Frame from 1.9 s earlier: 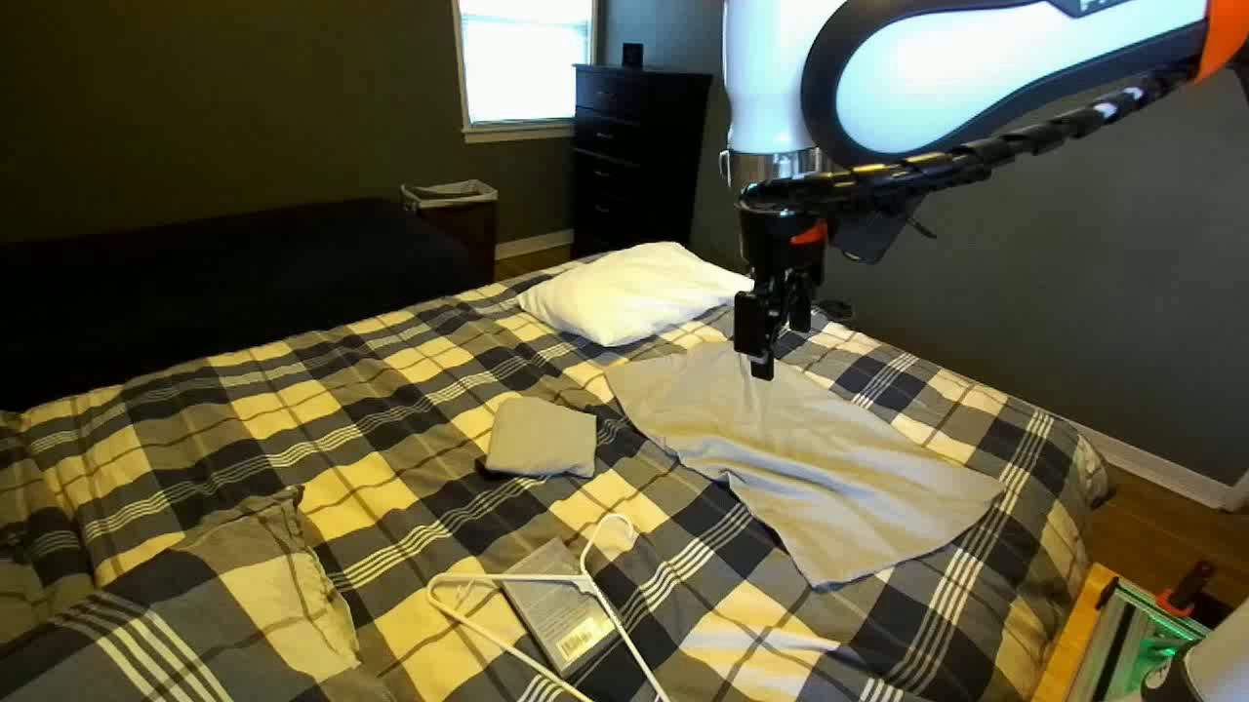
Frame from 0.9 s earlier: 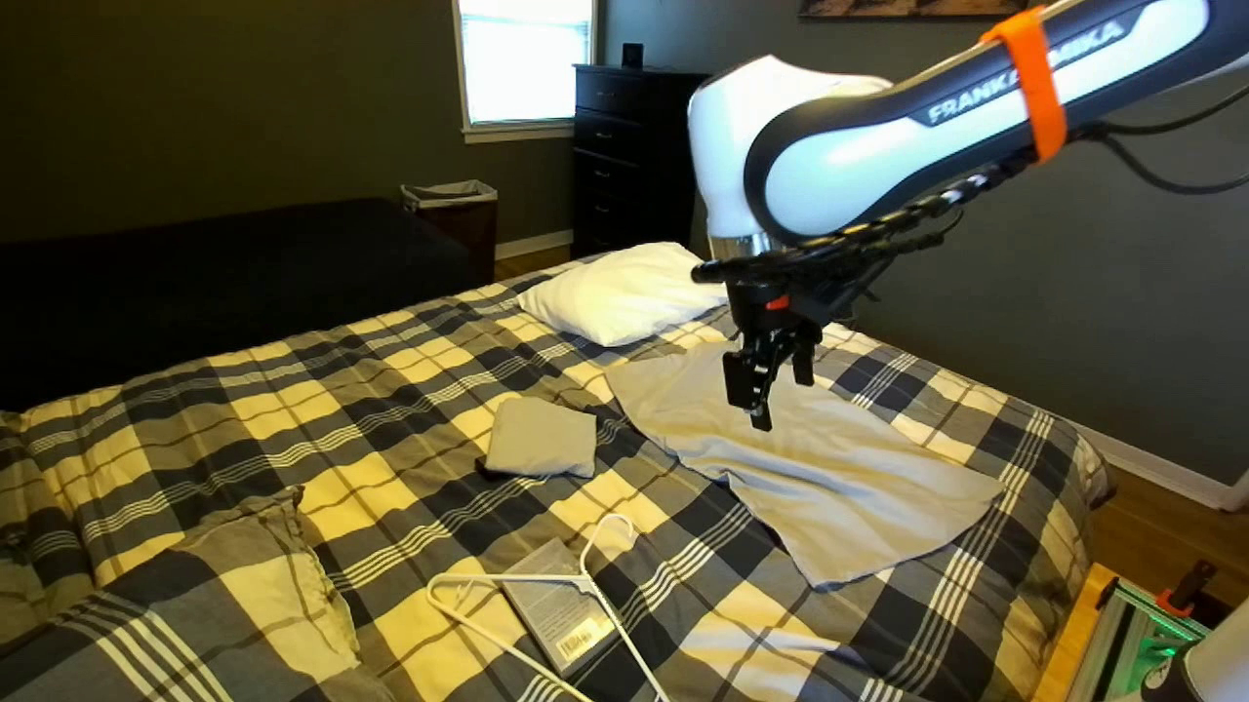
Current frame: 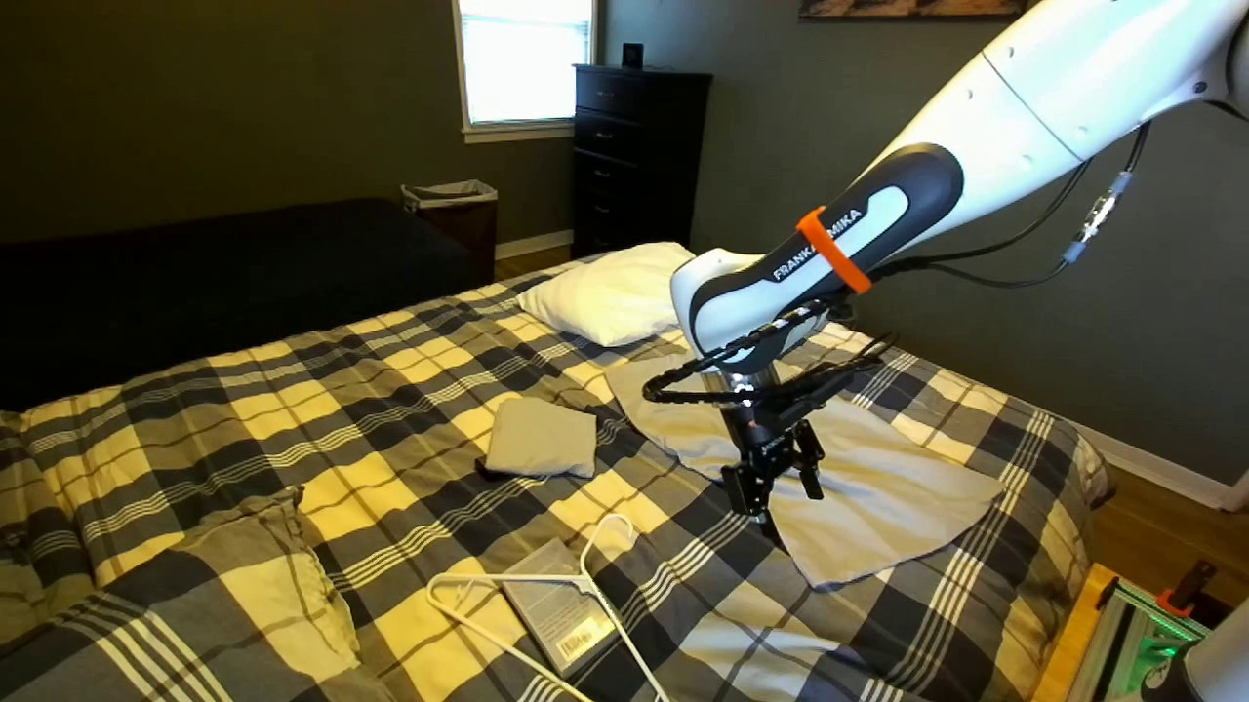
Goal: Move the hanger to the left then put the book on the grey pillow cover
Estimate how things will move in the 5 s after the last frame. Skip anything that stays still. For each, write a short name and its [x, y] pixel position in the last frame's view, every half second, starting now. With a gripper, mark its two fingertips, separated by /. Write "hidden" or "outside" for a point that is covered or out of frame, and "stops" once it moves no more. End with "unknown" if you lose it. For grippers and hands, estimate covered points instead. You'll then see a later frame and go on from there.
gripper: [816, 498]/[775, 534] [746, 568]/[705, 605] [696, 586]/[659, 626] [662, 569]/[622, 605] [645, 587]/[618, 618] [634, 590]/[608, 625] [623, 594]/[598, 629] [627, 587]/[610, 608] [628, 584]/[606, 611] [618, 596]/[606, 610] [613, 598]/[609, 602]

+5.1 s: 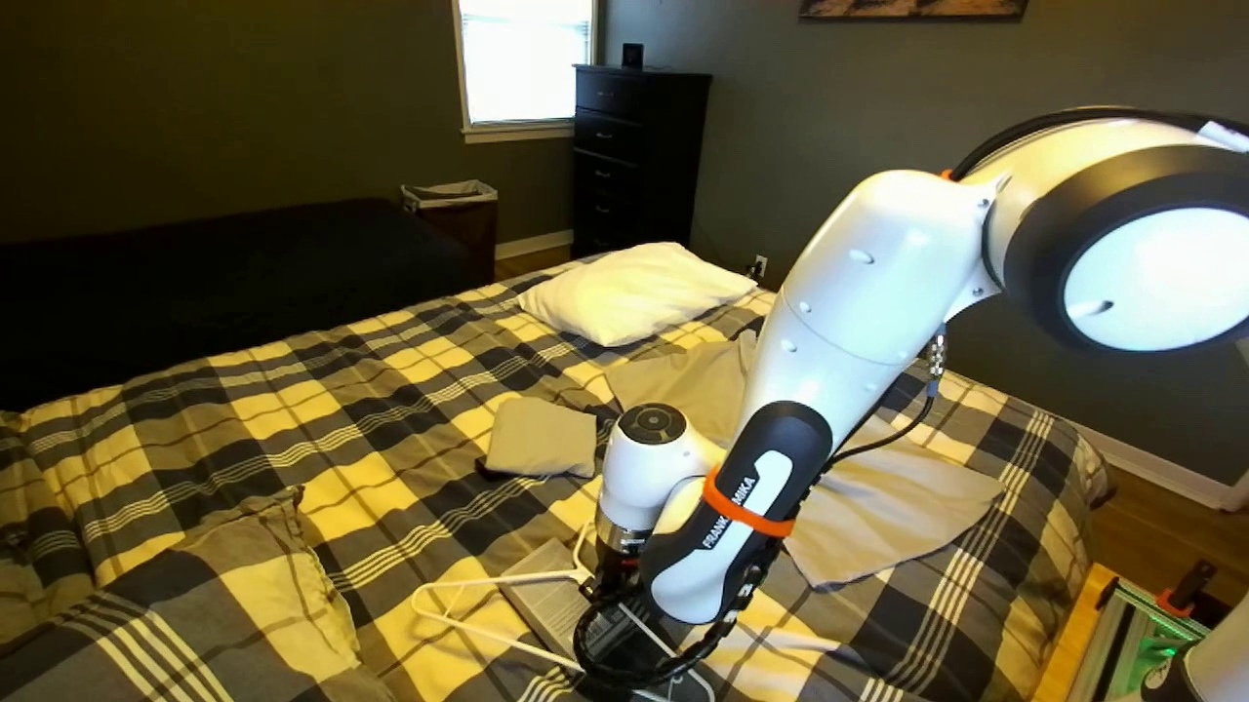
white plastic hanger: [562, 622] [524, 601] [505, 599] [462, 635] [425, 676] [416, 692] stops
gripper: [612, 596]/[608, 600] [581, 576]/[577, 580] [562, 584]/[557, 586] [531, 643]/[526, 645] outside outside [572, 586]/[525, 614] [641, 520]/[599, 545] [638, 523]/[596, 548] [631, 556]/[588, 578] [611, 573]/[568, 595]

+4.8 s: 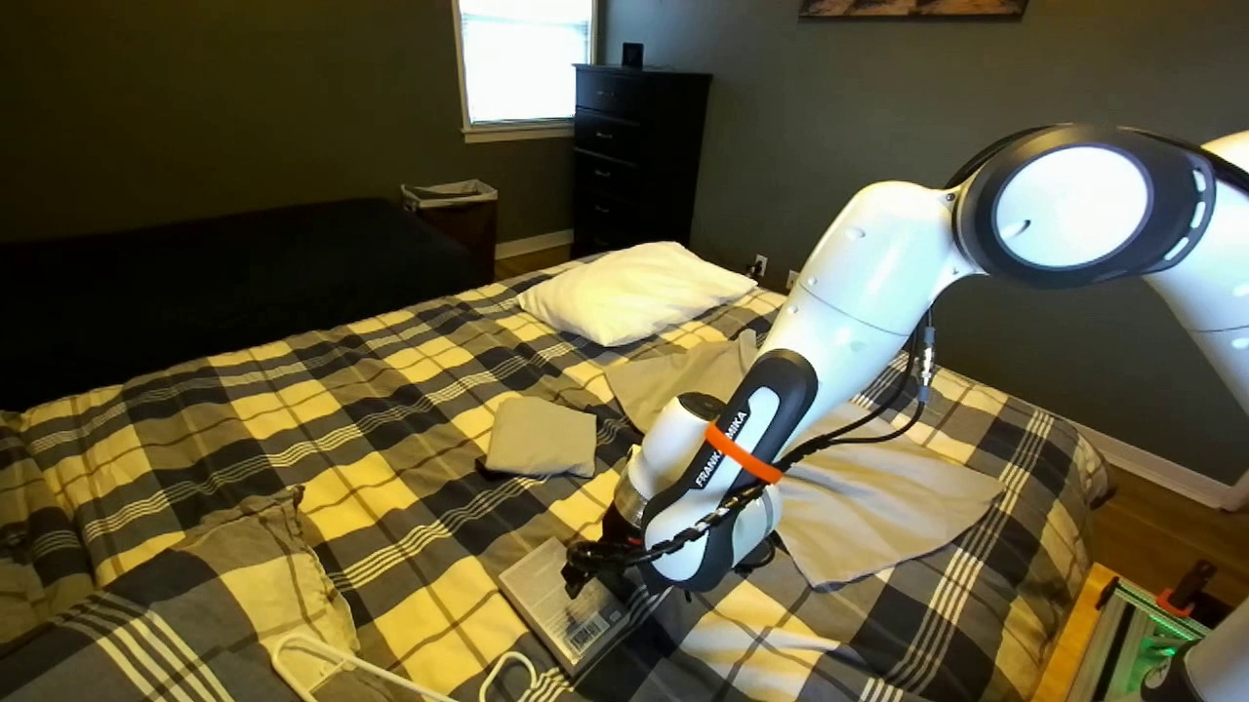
grey book with barcode: [562, 604] [562, 604] [557, 605] [554, 605] [572, 586] [591, 568] [610, 572] [638, 525] [683, 409] [701, 404] [733, 386]
gripper: [615, 570]/[572, 593] [605, 578]/[563, 597] [582, 585]/[555, 596] [567, 582]/[553, 588] [584, 566]/[569, 575] [604, 539]/[589, 549] [622, 543]/[607, 554] [643, 502]/[628, 514] [702, 381]/[685, 386] [712, 386]/[695, 389] [731, 369]/[716, 371]

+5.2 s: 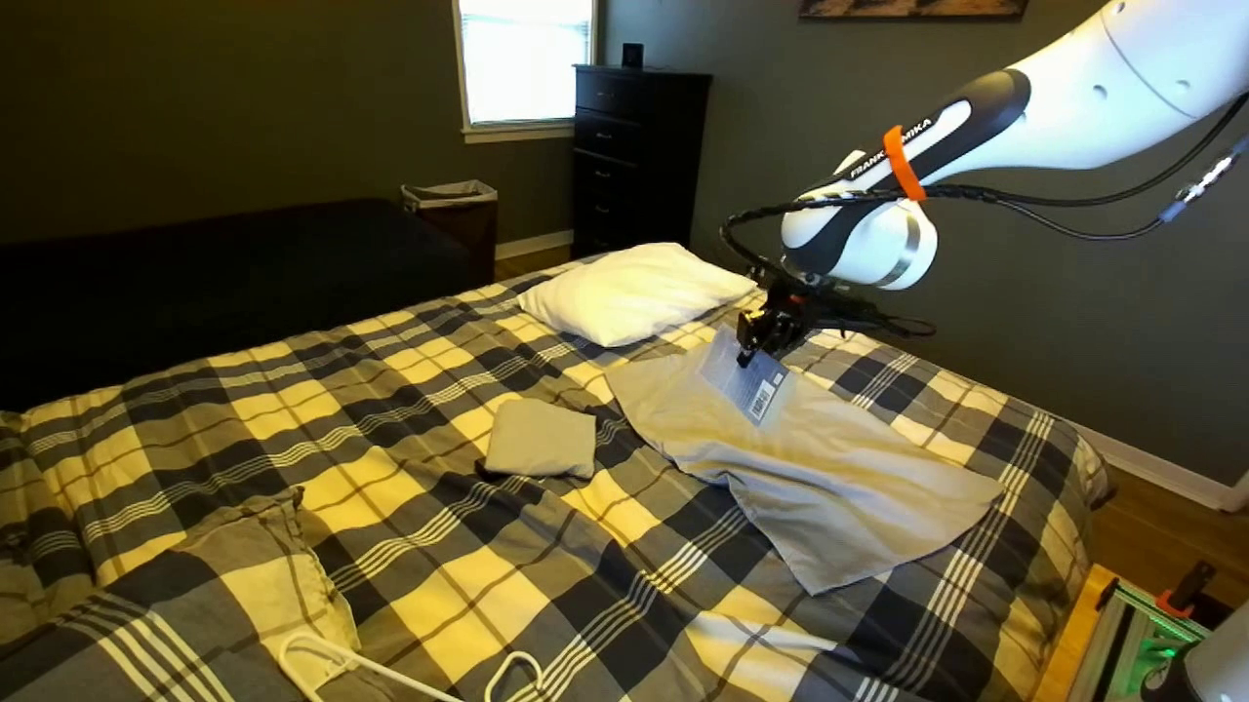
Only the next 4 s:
grey book with barcode: [746, 378] [780, 365] [775, 378] [798, 385] [799, 392] [790, 391] [777, 409] [775, 411] [776, 422]
gripper: [757, 365]/[743, 365] [789, 355]/[776, 354] [784, 371]/[774, 368] [808, 379]/[801, 374] [808, 387]/[802, 381] [800, 384]/[793, 377] [786, 403]/[779, 397] [780, 409]/[773, 404] [798, 414]/[779, 401]

